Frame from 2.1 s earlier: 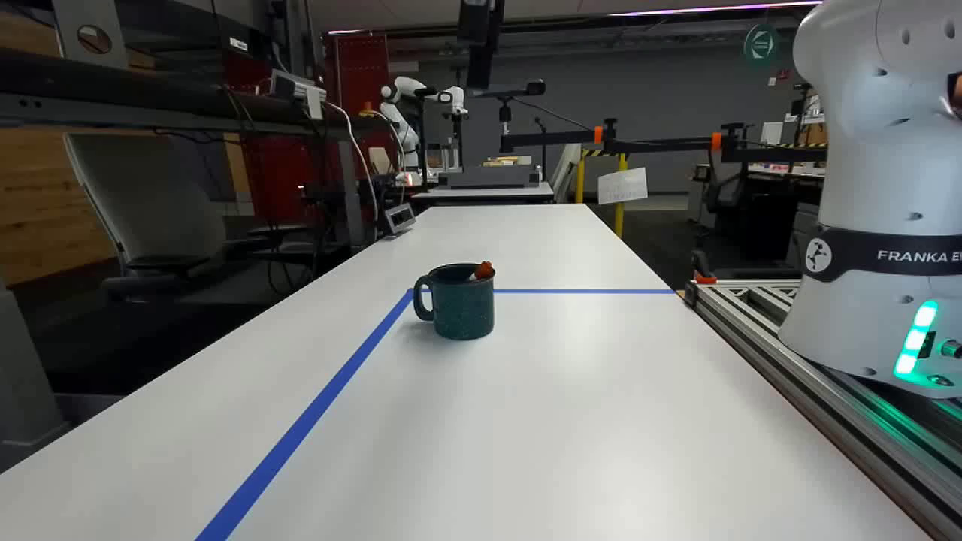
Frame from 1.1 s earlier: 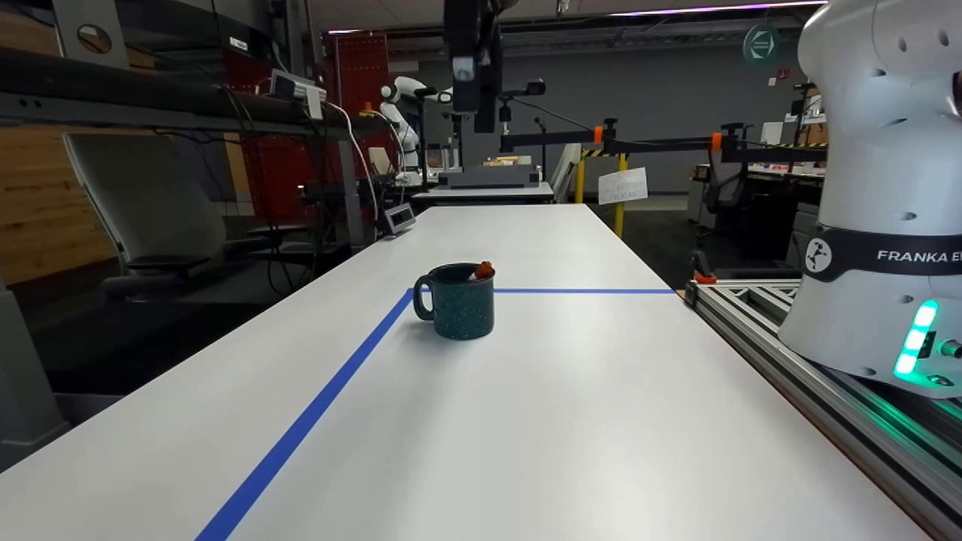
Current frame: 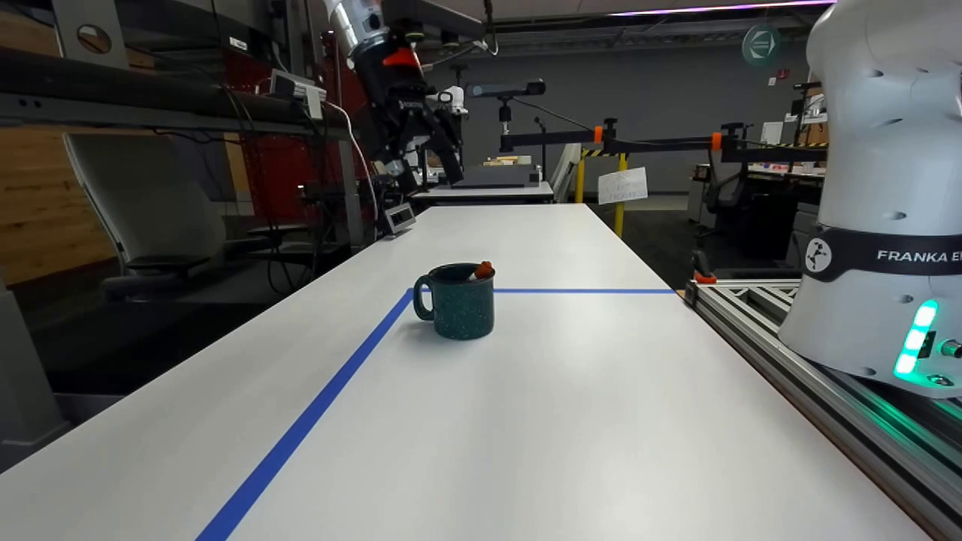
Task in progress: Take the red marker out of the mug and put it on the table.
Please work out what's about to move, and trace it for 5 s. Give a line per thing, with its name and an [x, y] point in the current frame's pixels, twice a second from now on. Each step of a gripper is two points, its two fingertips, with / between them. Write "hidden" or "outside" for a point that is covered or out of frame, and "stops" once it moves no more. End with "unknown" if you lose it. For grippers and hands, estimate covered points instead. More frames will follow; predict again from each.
red marker: [463, 292] [463, 292] [463, 292] [463, 292] [463, 292] [463, 292] [463, 292] [463, 292] [463, 292] [463, 292] [461, 267]
gripper: [457, 183]/[416, 193] [458, 203]/[422, 214] [454, 221]/[419, 234] [462, 235]/[430, 250] [467, 241]/[439, 255] [465, 248]/[449, 256] [470, 262]/[455, 270] [471, 269]/[460, 276] [475, 275]/[464, 282] stops

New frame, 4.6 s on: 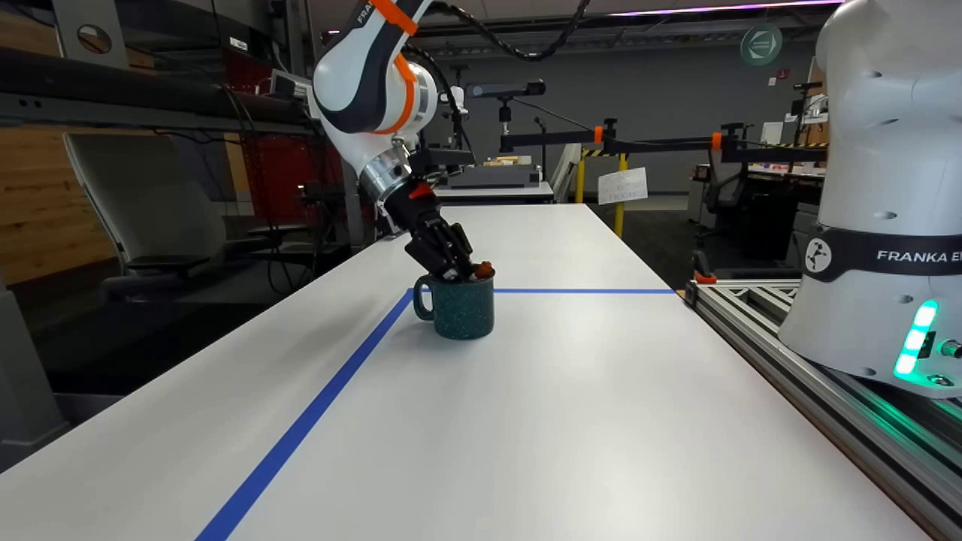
red marker: [463, 292] [461, 261] [458, 230] [479, 225] [509, 282] [531, 322] [539, 340] [544, 349] stops
gripper: [477, 282]/[468, 289] [474, 275]/[469, 279] [469, 225]/[465, 228] [490, 220]/[489, 221] [520, 279]/[522, 281] [540, 322]/[545, 325] [546, 337]/[553, 339] [548, 341]/[562, 346] [538, 323]/[572, 335] [546, 274]/[577, 289] [553, 249]/[575, 260]

